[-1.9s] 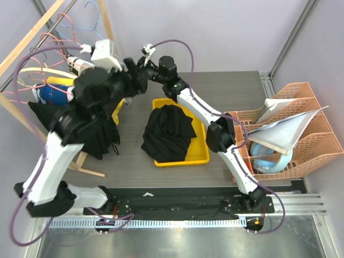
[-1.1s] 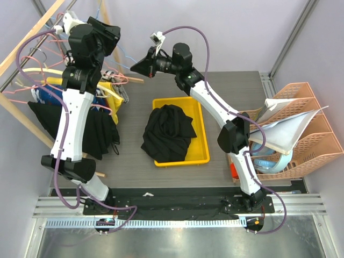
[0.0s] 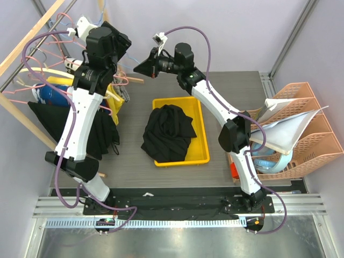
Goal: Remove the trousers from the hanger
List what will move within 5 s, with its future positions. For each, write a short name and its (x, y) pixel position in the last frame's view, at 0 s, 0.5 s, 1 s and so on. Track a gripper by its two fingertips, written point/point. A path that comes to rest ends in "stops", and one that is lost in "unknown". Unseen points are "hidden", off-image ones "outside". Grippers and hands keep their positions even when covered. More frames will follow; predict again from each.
robot's left gripper: (115, 47)/(124, 36) (120, 48)/(128, 39) (127, 43)/(127, 43) (128, 44)/(128, 44) (115, 34)/(115, 34) (114, 36)/(114, 36) (110, 35)/(110, 35) (110, 33)/(110, 33) (110, 36)/(111, 33) (111, 38)/(119, 26) (97, 46)/(109, 27)
robot's right gripper: (134, 70)/(134, 70) (135, 71)/(135, 70) (138, 69)/(138, 69) (147, 74)/(158, 69) (184, 65)/(200, 63) (186, 74)/(202, 70) (188, 73)/(205, 69) (189, 72)/(206, 69) (190, 71)/(207, 67) (188, 71)/(204, 68) (188, 79)/(203, 77)

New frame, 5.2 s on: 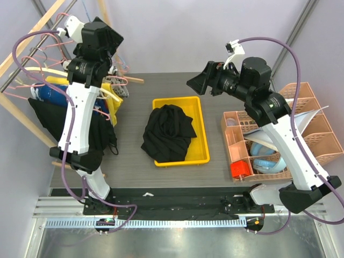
pink wire hanger: (54, 91) (54, 91) (54, 91) (54, 91) (54, 91) (54, 93) (54, 94) (52, 91) (48, 93) (53, 112) (62, 119)
black drawstring trousers: (78, 127) (79, 128) (78, 128) (78, 128) (78, 128) (76, 127) (75, 126) (64, 121) (64, 123) (89, 157) (105, 164)
blue patterned trousers: (72, 102) (72, 102) (72, 102) (72, 102) (72, 102) (73, 104) (75, 105) (78, 106) stops
robot's left gripper: (101, 53)/(114, 35) (89, 80)/(104, 67) (90, 110)/(100, 100) (77, 115)/(87, 102) (74, 113)/(83, 99) (73, 102)/(77, 96) (71, 99)/(71, 99) (65, 94)/(65, 94) (63, 95)/(63, 95) (73, 114)/(73, 114) (85, 120)/(85, 120)
robot's right gripper: (188, 82)/(203, 80) (174, 102)/(187, 100) (161, 119)/(175, 115) (158, 121)/(172, 117) (158, 122)/(171, 117) (158, 123)/(171, 118) (155, 123)/(169, 118) (149, 124)/(162, 119) (148, 126)/(160, 120) (132, 171)/(140, 149) (121, 183)/(131, 159)

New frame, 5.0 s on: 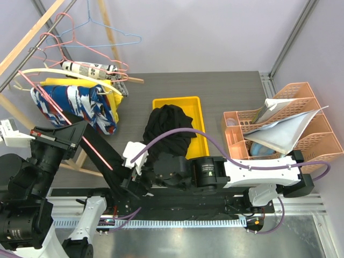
pink wire hanger: (62, 119) (67, 119) (70, 119) (71, 121) (77, 129) (78, 138) (66, 144) (59, 145) (57, 140) (56, 133) (56, 133)
black drawstring trousers: (105, 164) (106, 164) (108, 164) (110, 164) (117, 149) (113, 137) (159, 118) (179, 119) (175, 129) stops
robot's left gripper: (85, 120)/(85, 120) (92, 122)/(92, 122) (93, 122)/(93, 122) (94, 124)/(94, 124) (96, 133)/(96, 133) (97, 151)/(97, 151) (87, 162)/(87, 162) (75, 164)/(75, 164) (71, 155)/(71, 155) (66, 146)/(66, 146) (71, 145)/(71, 145)
robot's right gripper: (121, 183)/(131, 159) (126, 186)/(134, 160) (126, 188)/(133, 162) (113, 168)/(123, 148) (118, 147)/(118, 147) (112, 102)/(113, 102) (167, 56)/(167, 56) (203, 76)/(203, 76) (180, 107)/(180, 107) (174, 135)/(187, 131) (169, 148)/(189, 136)

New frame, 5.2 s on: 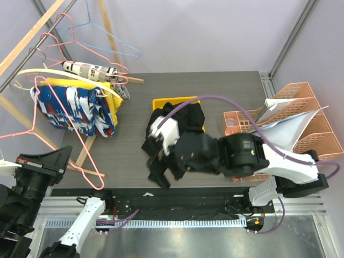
pink wire hanger: (56, 133) (53, 134) (53, 135) (44, 133) (45, 137) (49, 142) (59, 140) (67, 135) (64, 126) (51, 92) (64, 89)
robot's left gripper: (70, 145)/(70, 145) (67, 145)/(67, 145) (67, 144)/(67, 144) (67, 144)/(67, 144) (86, 155)/(89, 149) (93, 150)/(94, 146) (101, 144)/(101, 141) (106, 143)/(106, 142) (105, 129)/(105, 129) (81, 79)/(81, 79) (97, 87)/(97, 87)
robot's right gripper: (150, 174)/(165, 154) (97, 202)/(106, 176) (90, 192)/(96, 173) (92, 175)/(93, 174) (94, 177)/(94, 176) (102, 177)/(102, 177) (112, 174)/(113, 174) (116, 171)/(116, 171) (129, 174)/(140, 161) (184, 151)/(198, 144) (158, 162)/(175, 151)

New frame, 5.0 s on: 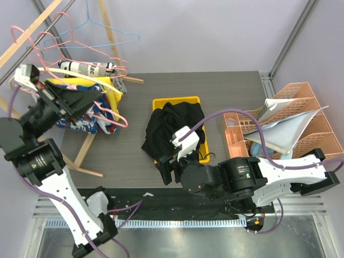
pink wire hanger: (64, 89) (97, 110) (91, 115) (70, 117) (54, 108) (44, 93) (42, 90) (40, 98) (38, 102) (39, 106) (43, 101)
robot's left gripper: (100, 91)/(100, 91) (126, 125)/(126, 125) (124, 129)/(124, 129) (105, 131)/(105, 131) (97, 103)/(97, 103) (79, 82)/(79, 82) (76, 85)/(76, 85) (72, 96)/(72, 96) (67, 102)/(67, 102) (67, 115)/(70, 106) (79, 115)/(82, 105)
robot's right gripper: (157, 162)/(174, 151) (154, 152)/(171, 141) (155, 141)/(170, 132) (156, 139)/(170, 129) (157, 137)/(171, 128) (157, 137)/(171, 127) (158, 137)/(171, 126) (158, 136)/(172, 126) (159, 136)/(172, 126) (158, 136)/(172, 126) (156, 133)/(171, 124)

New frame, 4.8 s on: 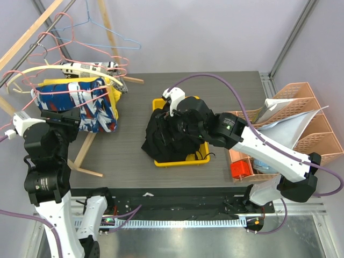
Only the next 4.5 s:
cream plastic hanger: (62, 74) (62, 74) (62, 74) (62, 74) (62, 74) (61, 71) (53, 63) (64, 70) (88, 86) (107, 94)
blue patterned trousers: (77, 105) (77, 105) (77, 105) (77, 105) (77, 105) (70, 106) (61, 102) (73, 106) (99, 119) (122, 126)
yellow garment: (87, 96) (87, 96) (87, 96) (87, 96) (87, 96) (85, 96) (84, 97) (89, 95) (99, 91) (112, 83)
robot's left gripper: (74, 118)/(77, 108) (84, 102)/(85, 94) (76, 78)/(78, 66) (97, 79)/(103, 70) (95, 73)/(99, 67) (96, 69)/(96, 69) (101, 72)/(101, 72) (105, 77)/(105, 77) (117, 93)/(117, 93) (133, 95)/(133, 95)
robot's right gripper: (157, 134)/(171, 125) (154, 135)/(169, 127) (155, 139)/(170, 131) (156, 136)/(171, 128) (158, 133)/(173, 125) (158, 132)/(174, 124) (156, 132)/(171, 124) (153, 126)/(169, 118) (157, 133)/(171, 124) (152, 142)/(163, 131)

